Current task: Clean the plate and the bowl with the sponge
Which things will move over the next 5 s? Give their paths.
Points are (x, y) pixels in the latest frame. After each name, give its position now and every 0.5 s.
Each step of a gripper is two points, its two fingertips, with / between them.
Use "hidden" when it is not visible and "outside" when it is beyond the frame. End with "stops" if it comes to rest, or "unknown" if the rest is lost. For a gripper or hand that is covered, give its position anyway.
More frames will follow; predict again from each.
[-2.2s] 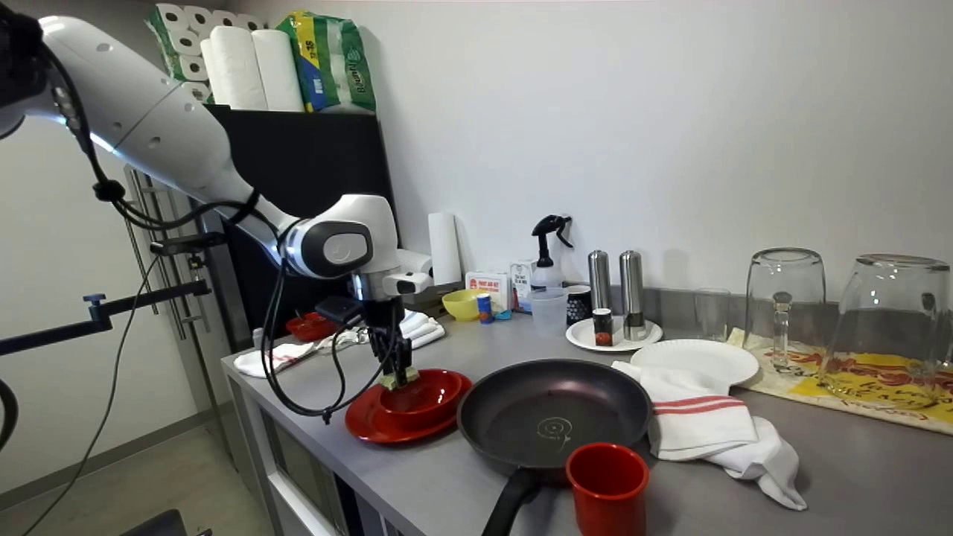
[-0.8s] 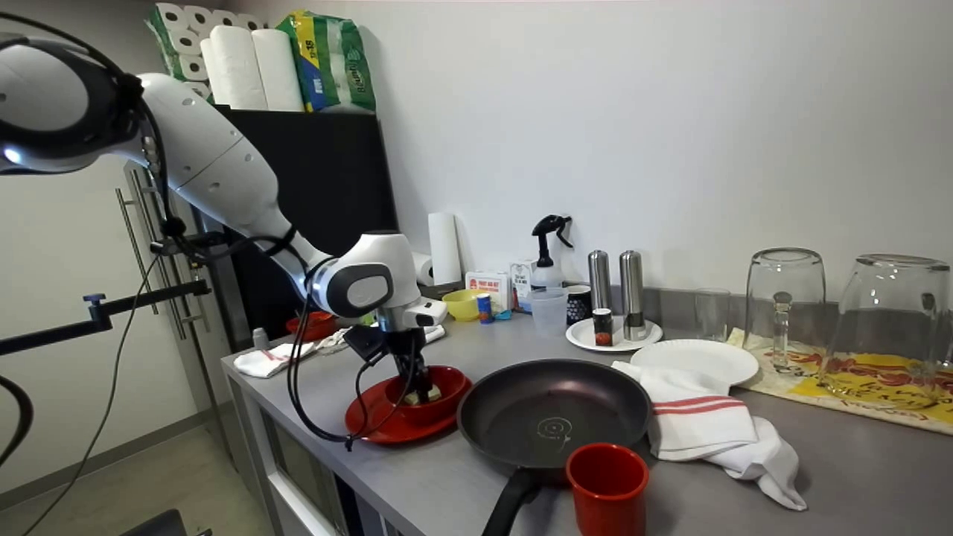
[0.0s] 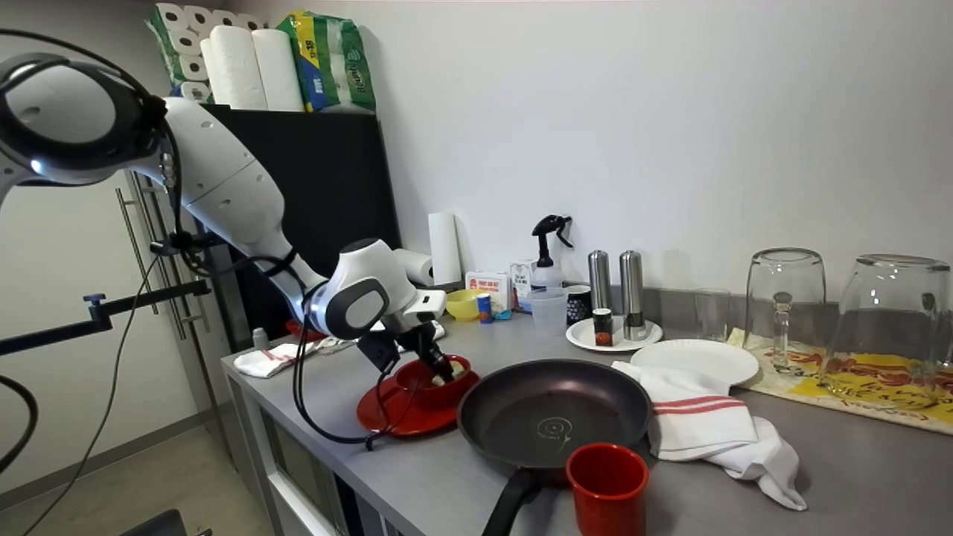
yellow-green sponge: (445, 374) (444, 381) (427, 393) (426, 401) (420, 399) (412, 393) (404, 387) (399, 381) (396, 375) (392, 368) (387, 377)
red bowl: (433, 383) (432, 385) (418, 393) (416, 400) (413, 399) (410, 394) (406, 388) stops
gripper: (452, 385)/(441, 377) (452, 395)/(441, 388) (436, 404)/(425, 399) (430, 409)/(417, 409) (443, 406)/(429, 411) (426, 401)/(414, 402) (408, 398)/(399, 392) (401, 392)/(394, 382) (398, 380)/(392, 368) (389, 378)/(385, 365) (381, 389)/(378, 375)

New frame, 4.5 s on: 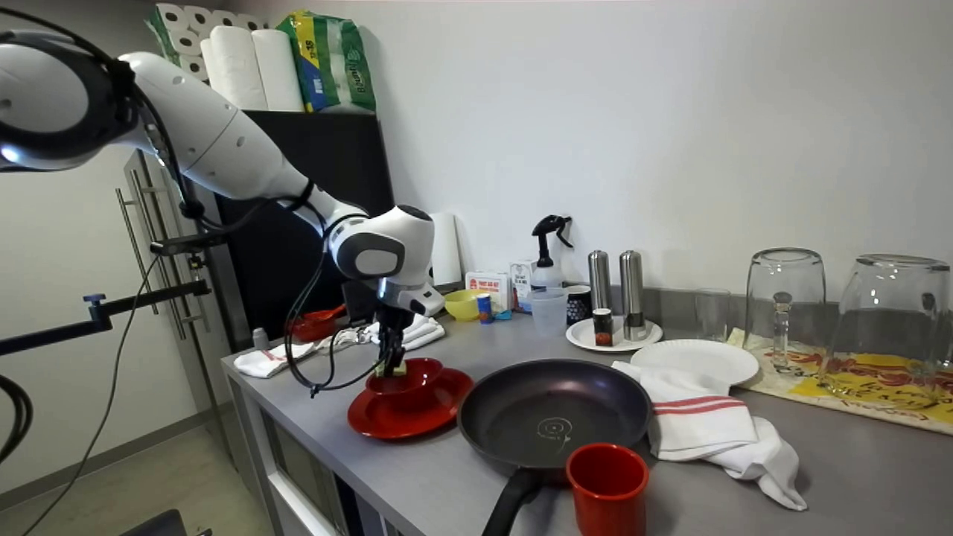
yellow-green sponge: (392, 368) (386, 378) (381, 389) (404, 388) (427, 383) (450, 373) (463, 368) (452, 376) (441, 384) (427, 387) (407, 386)
red bowl: (405, 384) (401, 386) (396, 389) (414, 386) (428, 384) (437, 384) (444, 384) (443, 383) (441, 383) (432, 384) (416, 384)
gripper: (388, 379)/(384, 365) (381, 390)/(378, 376) (377, 404)/(375, 389) (397, 407)/(393, 393) (433, 401)/(424, 391) (458, 390)/(447, 386) (472, 368)/(461, 367) (461, 373)/(451, 372) (447, 399)/(439, 396) (430, 401)/(421, 395) (406, 400)/(399, 391)

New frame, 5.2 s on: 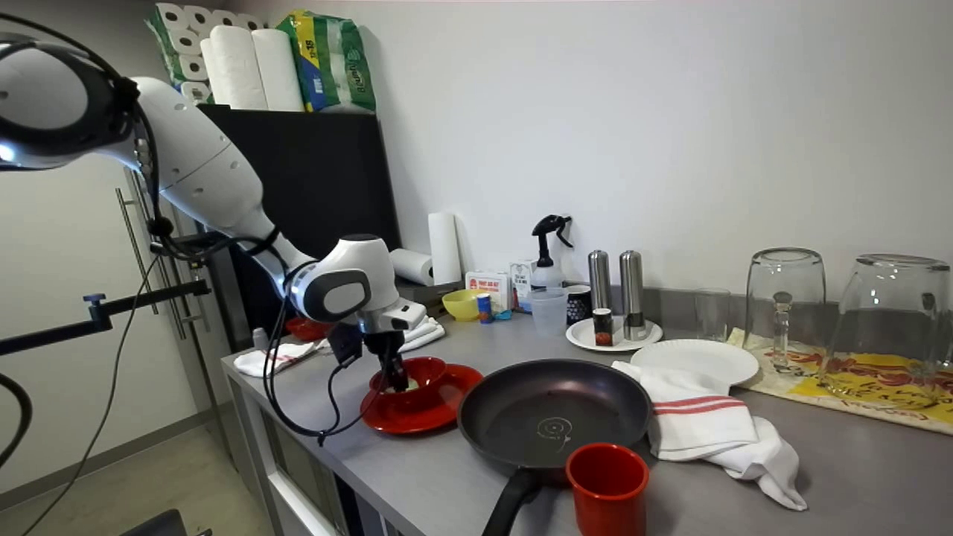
yellow-green sponge: (399, 386) (396, 379) (399, 371) (421, 375) (430, 380) (428, 393) (426, 406) (425, 409) (428, 409) (434, 408) (445, 398)
red bowl: (410, 384) (404, 386) (404, 386) (410, 384) (423, 384) (419, 394) (416, 404) (418, 406) (420, 407) (423, 408) (429, 403)
gripper: (404, 401)/(396, 391) (397, 392)/(391, 378) (398, 383)/(393, 368) (421, 391)/(415, 376) (434, 396)/(427, 383) (433, 413)/(424, 405) (431, 417)/(420, 413) (436, 422)/(423, 424) (440, 423)/(427, 428) (445, 416)/(433, 423) (457, 400)/(446, 409)

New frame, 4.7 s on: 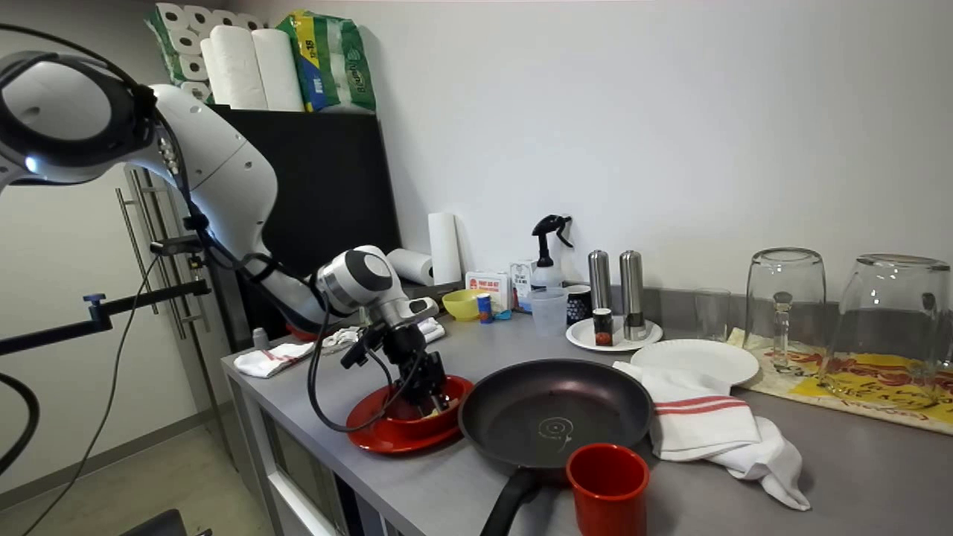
yellow-green sponge: (436, 408) (449, 393) (462, 378) (440, 385) (423, 381) (413, 390) (409, 395) (413, 390) (415, 359) (411, 366) (409, 415)
red bowl: (424, 408) (432, 400) (439, 393) (436, 388) (417, 386) (409, 392) stops
gripper: (447, 413)/(435, 421) (462, 391)/(452, 399) (467, 383)/(456, 384) (444, 397)/(436, 390) (426, 395)/(419, 384) (410, 409)/(404, 397) (411, 417)/(404, 405) (418, 402)/(409, 393) (419, 367)/(409, 362) (415, 371)/(406, 365) (400, 433)/(398, 418)

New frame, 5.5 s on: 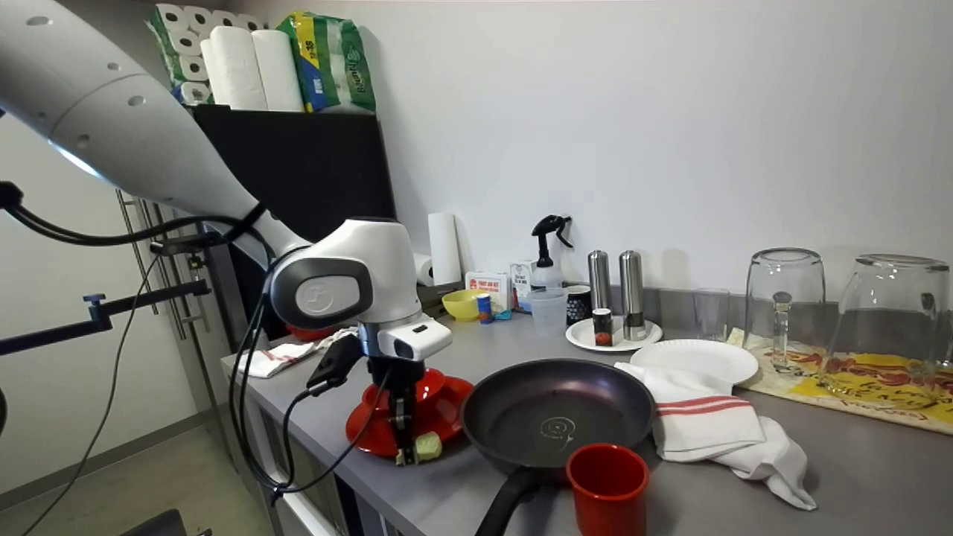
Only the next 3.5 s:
yellow-green sponge: (418, 450) (429, 470) stops
gripper: (414, 464)/(414, 445) (424, 486)/(425, 466) (424, 494)/(425, 459) (426, 456)/(424, 422) (398, 391)/(381, 370) (361, 396)/(338, 379) (337, 428)/(314, 409) (329, 428)/(307, 409)

